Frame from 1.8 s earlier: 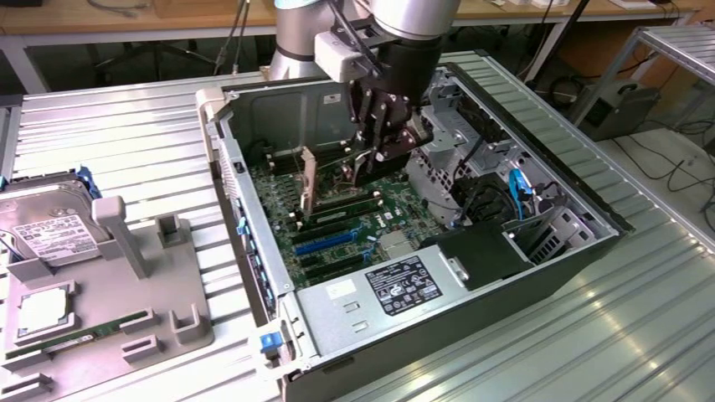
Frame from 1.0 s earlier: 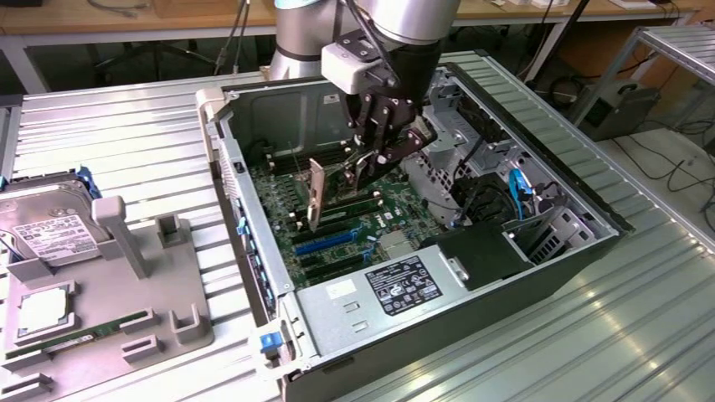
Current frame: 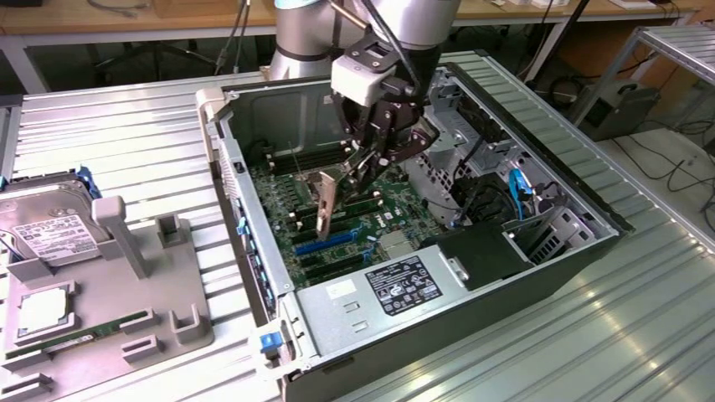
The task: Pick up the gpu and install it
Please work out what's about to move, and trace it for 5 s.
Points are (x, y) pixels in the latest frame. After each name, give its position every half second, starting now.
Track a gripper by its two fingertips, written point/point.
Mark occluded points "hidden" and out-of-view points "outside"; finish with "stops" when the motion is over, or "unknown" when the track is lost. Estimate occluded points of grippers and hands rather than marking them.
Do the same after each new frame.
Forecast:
graphics card with metal bracket: (357, 181) (357, 182) (356, 183) (356, 185) (355, 185) (355, 185) (355, 185) (354, 185) (349, 192) (332, 216) (328, 224)
gripper: (419, 167)/(429, 174) (418, 169)/(428, 175) (417, 171)/(427, 177) (417, 172)/(426, 179) (417, 174)/(425, 181) (417, 175)/(425, 182) (417, 175)/(424, 183) (417, 175)/(423, 183) (413, 180)/(418, 188) (389, 207)/(393, 216) (383, 220)/(387, 229)

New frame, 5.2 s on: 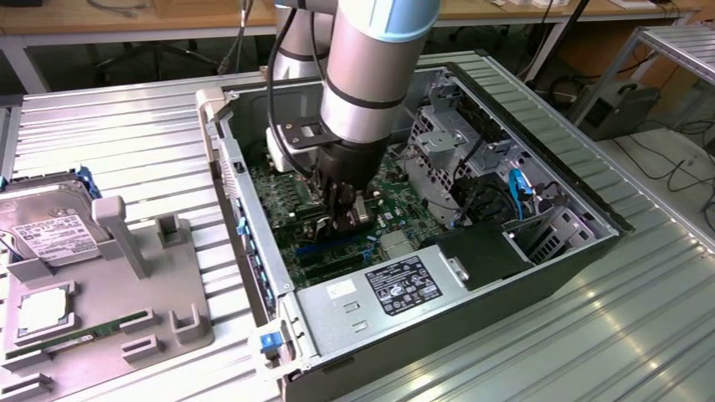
gripper: (383, 220)/(386, 229) (381, 221)/(385, 230) (380, 223)/(384, 232) (380, 223)/(384, 232) (380, 223)/(384, 233) (380, 220)/(385, 233) (382, 210)/(388, 223) (383, 208)/(387, 217) stops

